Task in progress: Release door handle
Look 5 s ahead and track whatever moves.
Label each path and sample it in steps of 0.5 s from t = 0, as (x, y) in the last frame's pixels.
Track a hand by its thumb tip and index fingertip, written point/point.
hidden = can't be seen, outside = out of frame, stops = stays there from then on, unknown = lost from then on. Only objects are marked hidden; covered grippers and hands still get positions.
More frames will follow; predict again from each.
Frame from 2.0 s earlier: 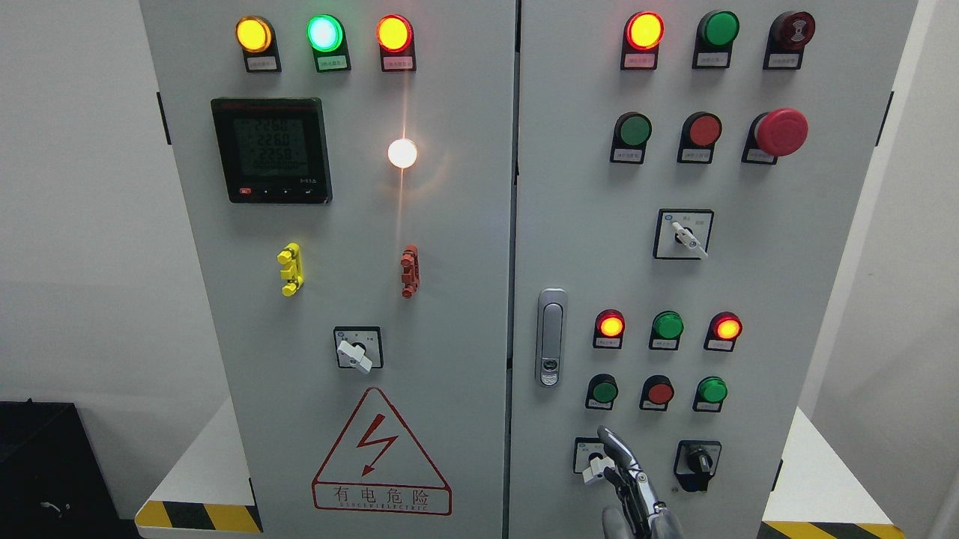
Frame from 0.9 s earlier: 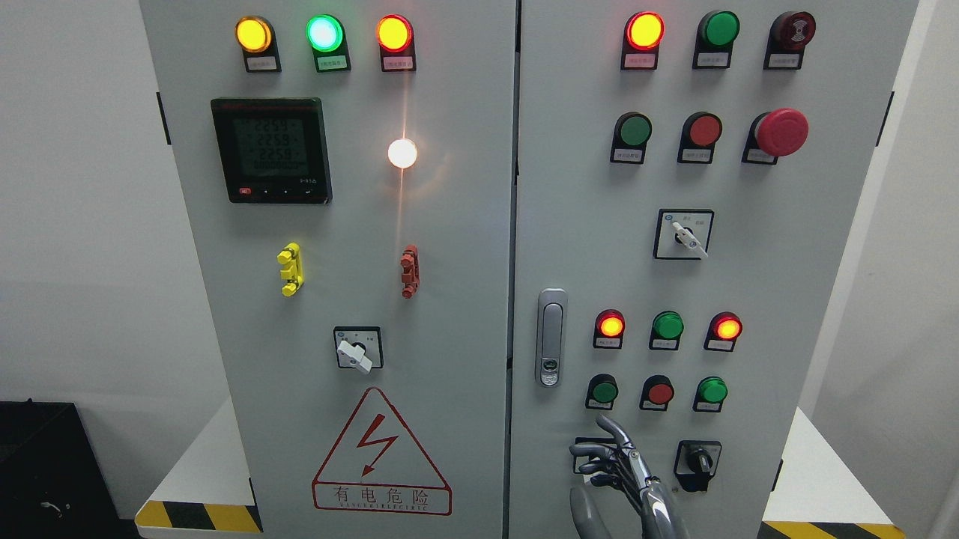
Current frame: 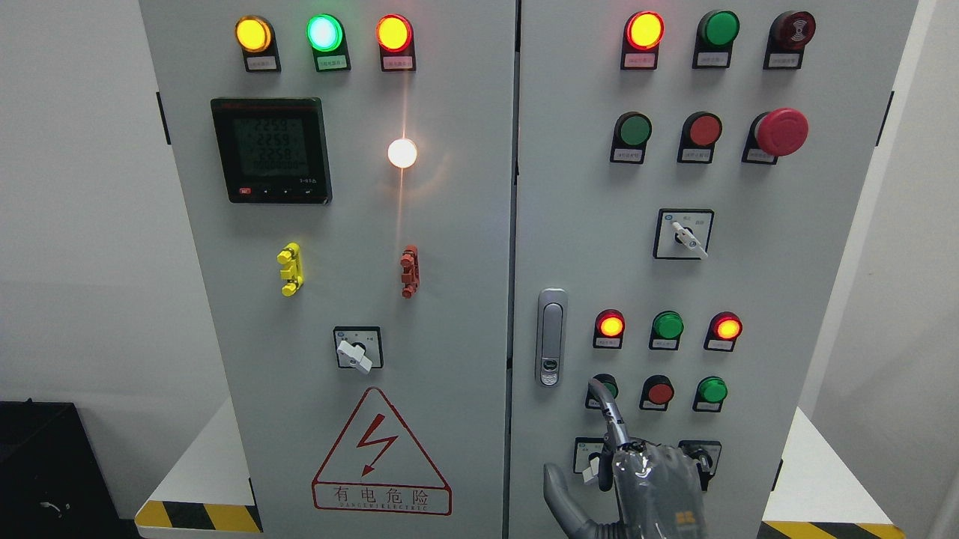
grey robot hand: (550, 467)/(592, 383) (511, 476)/(541, 383) (518, 457)/(547, 368) (521, 448)/(548, 362) (520, 446)/(547, 362) (519, 447)/(547, 362) (518, 449)/(546, 363) stops

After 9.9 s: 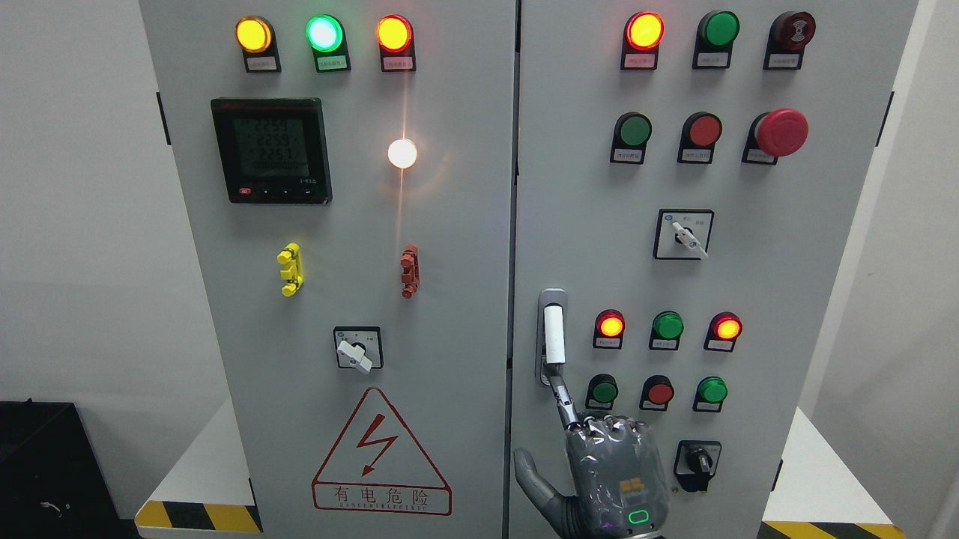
grey robot hand: (520, 451)/(553, 374) (522, 471)/(550, 404) (523, 478)/(552, 428) (523, 475)/(558, 449) (522, 469)/(565, 465) (520, 445)/(572, 452) (520, 412)/(577, 430) (517, 387)/(574, 408) (517, 371)/(573, 392) (520, 363)/(575, 386) (525, 360)/(576, 384)

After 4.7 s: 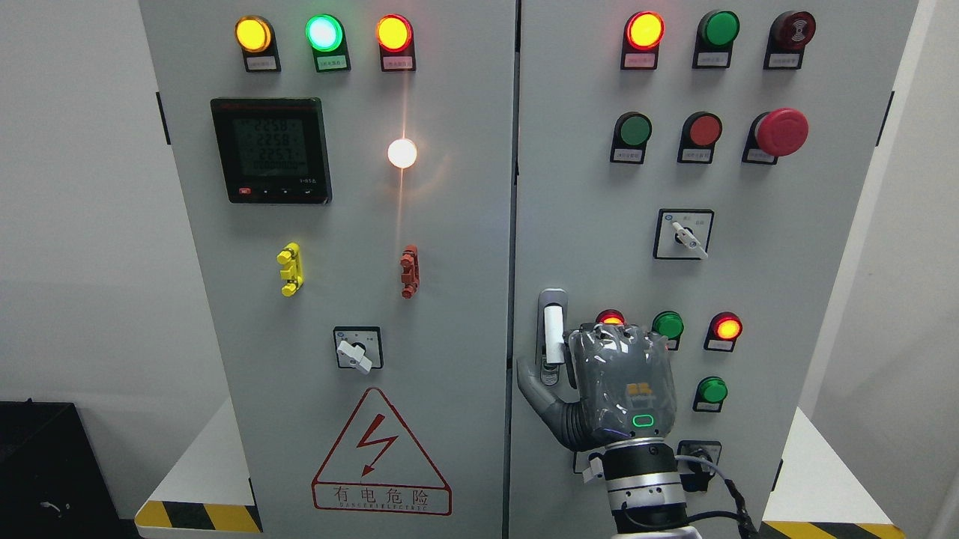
grey robot hand: (521, 361)/(575, 385) (527, 359)/(577, 384) (533, 357)/(579, 384) (536, 356)/(580, 383) (537, 355)/(581, 383) (540, 352)/(582, 384) (542, 352)/(584, 385) (544, 353)/(587, 387) stops

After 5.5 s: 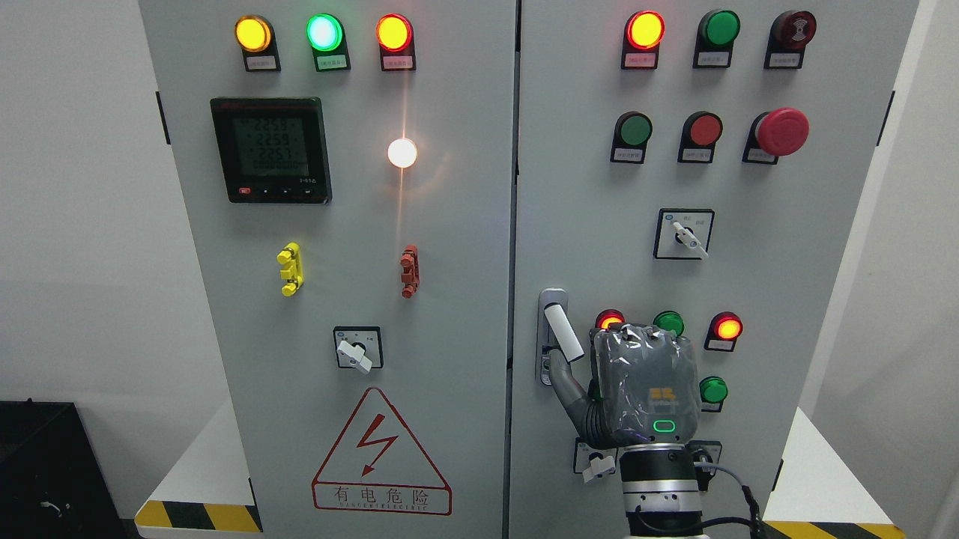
grey robot hand: (554, 352)/(596, 385) (559, 350)/(599, 383) (563, 350)/(603, 382) (567, 348)/(607, 379) (573, 344)/(612, 374) (576, 338)/(616, 369) (578, 336)/(617, 367) (579, 334)/(619, 365) (581, 335)/(621, 369) (584, 343)/(622, 381) (589, 379)/(628, 410)

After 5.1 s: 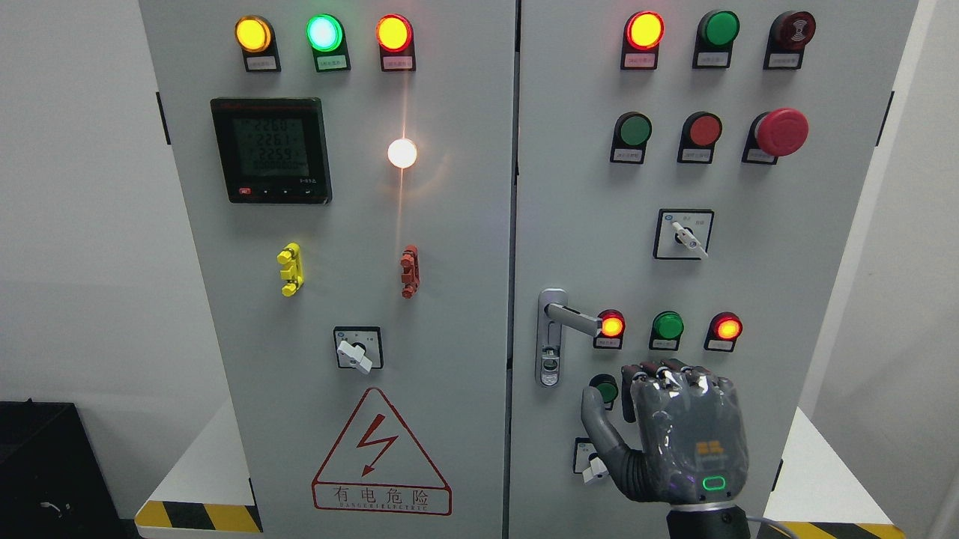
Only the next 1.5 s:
grey robot hand: (590, 389)/(629, 418) (626, 426)/(654, 405) (673, 433)/(701, 361) (692, 431)/(733, 332)

